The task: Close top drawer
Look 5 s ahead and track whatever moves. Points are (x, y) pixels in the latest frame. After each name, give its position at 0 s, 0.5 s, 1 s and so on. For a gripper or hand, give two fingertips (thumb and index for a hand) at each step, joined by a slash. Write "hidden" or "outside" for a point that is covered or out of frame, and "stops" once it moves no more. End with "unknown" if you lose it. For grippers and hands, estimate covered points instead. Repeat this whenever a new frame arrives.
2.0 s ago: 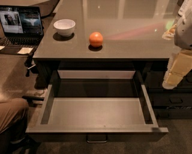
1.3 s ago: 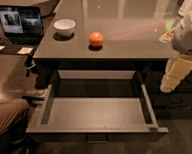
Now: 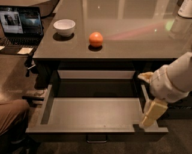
dark grey drawer: (97, 105) (97, 105) (97, 105) (97, 105) (97, 105) (97, 105) (97, 105) (97, 99) (97, 92) (96, 91) (96, 90)
white robot gripper with tan fingers: (143, 126)/(138, 77) (136, 135)/(134, 86) (133, 140)/(131, 93) (132, 142)/(130, 97) (131, 144)/(129, 101) (128, 142)/(128, 102) (125, 137)/(126, 103) (122, 127)/(123, 109) (119, 114)/(121, 103) (118, 112)/(120, 103) (119, 107)/(120, 101)

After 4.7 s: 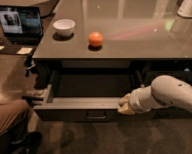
dark grey drawer: (96, 91) (96, 90) (96, 89) (96, 89) (96, 89) (96, 89) (96, 88) (96, 87) (96, 82) (96, 75) (96, 72)
white robot gripper with tan fingers: (118, 111)/(119, 103) (120, 106)/(120, 100) (121, 101)/(121, 98) (124, 103)/(125, 100) (123, 108)/(124, 105) (118, 113)/(119, 110) (115, 114)/(116, 111) (115, 115)/(115, 109) (116, 120)/(114, 98) (114, 118)/(112, 86) (110, 112)/(109, 80)
human hand: outside outside outside outside outside outside outside outside outside (7, 127)/(0, 125) (9, 131)/(0, 128)

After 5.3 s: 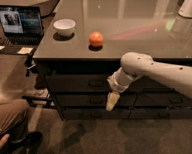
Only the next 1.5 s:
white robot gripper with tan fingers: (108, 109)/(107, 79) (107, 108)/(106, 78) (105, 105)/(105, 77) (105, 104)/(106, 77)
human hand: (8, 135)/(0, 132) (14, 133)/(3, 129) (19, 134)/(7, 129) (12, 147)/(2, 144)

